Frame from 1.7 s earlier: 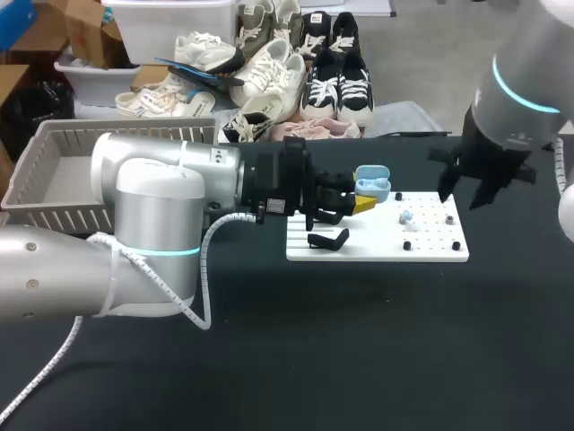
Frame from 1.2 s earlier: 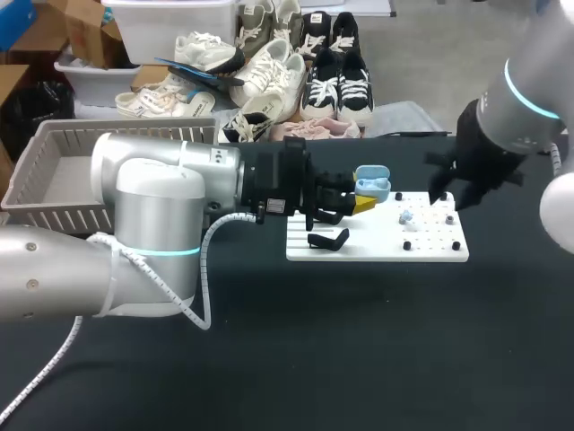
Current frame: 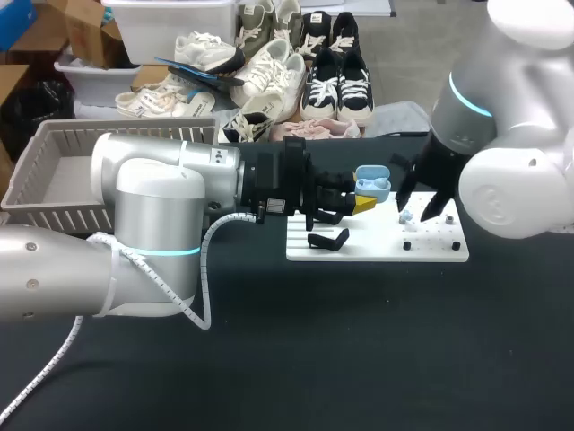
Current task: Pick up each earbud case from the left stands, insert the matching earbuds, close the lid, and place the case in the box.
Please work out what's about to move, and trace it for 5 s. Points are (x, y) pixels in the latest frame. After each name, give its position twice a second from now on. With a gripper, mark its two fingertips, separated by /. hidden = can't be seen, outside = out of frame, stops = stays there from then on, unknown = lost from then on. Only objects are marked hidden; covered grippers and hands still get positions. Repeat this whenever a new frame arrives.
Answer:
light blue earbud: (405, 216) (405, 216) (405, 216) (405, 216) (405, 216) (405, 216) (407, 213) (412, 203) (444, 196) hidden hidden
robot's right gripper: (404, 209)/(422, 217) (397, 213)/(414, 221) (400, 214)/(417, 223) (402, 215)/(418, 224) (402, 216)/(417, 225) (402, 217)/(414, 223) (404, 219)/(411, 223) (406, 207)/(413, 211) (442, 204)/(451, 206) (445, 200)/(454, 198) (432, 209)/(441, 206)

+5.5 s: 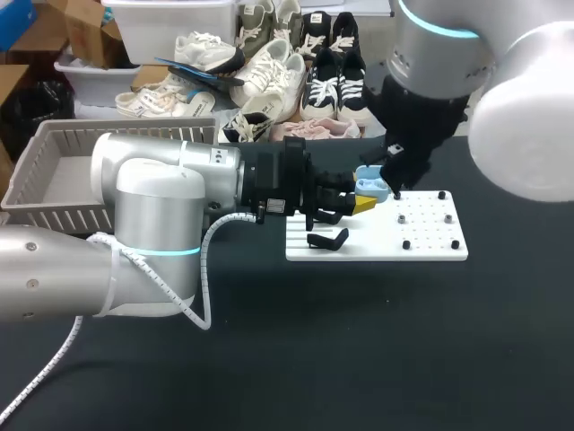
robot's right gripper: (398, 190)/(406, 186) (376, 175)/(384, 171) (373, 177)/(381, 172) (372, 179)/(379, 175) (371, 182)/(378, 177) (371, 183)/(378, 178) (371, 182)/(379, 177) (371, 182)/(379, 178) (370, 181)/(378, 177) (369, 178)/(377, 173) (370, 176)/(378, 172)

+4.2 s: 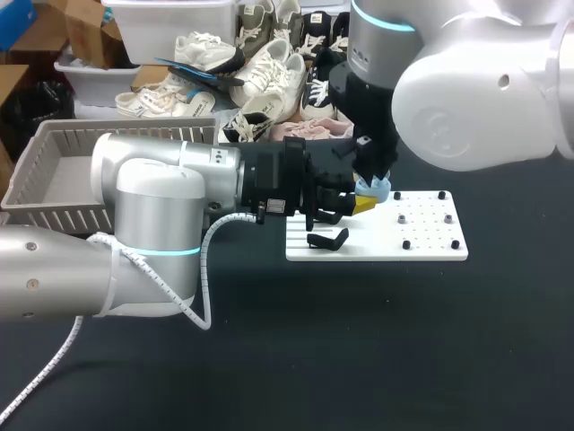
robot's right gripper: (369, 180)/(376, 176) (371, 176)/(379, 171) (370, 176)/(378, 172) (367, 181)/(375, 177) (367, 183)/(374, 179) (366, 183)/(373, 178) (366, 183)/(373, 178) (366, 184)/(374, 179) (364, 184)/(375, 177) (364, 176)/(376, 169) (375, 148)/(388, 141)

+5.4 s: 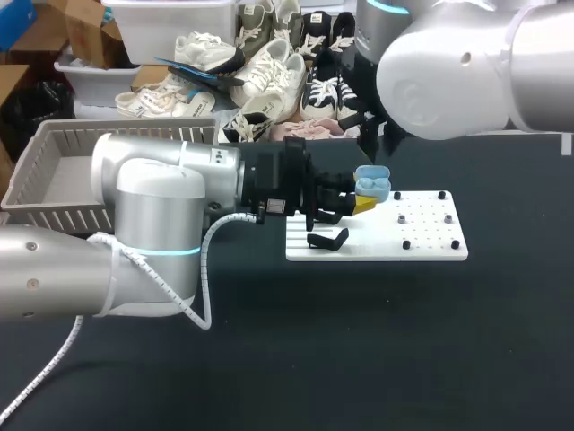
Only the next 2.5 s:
light blue earbud case: (372, 184) (373, 186) (366, 182) (316, 154) (215, 127) (159, 139)
robot's left gripper: (372, 188)/(374, 201) (372, 188)/(374, 201) (372, 188)/(374, 201) (315, 149)/(318, 162) (211, 126)/(216, 139) (156, 140)/(162, 151)
robot's right gripper: (373, 158)/(386, 152) (373, 167)/(386, 162) (386, 158)/(402, 153) (428, 161)/(447, 160) (416, 171)/(434, 171) (396, 177)/(415, 176)

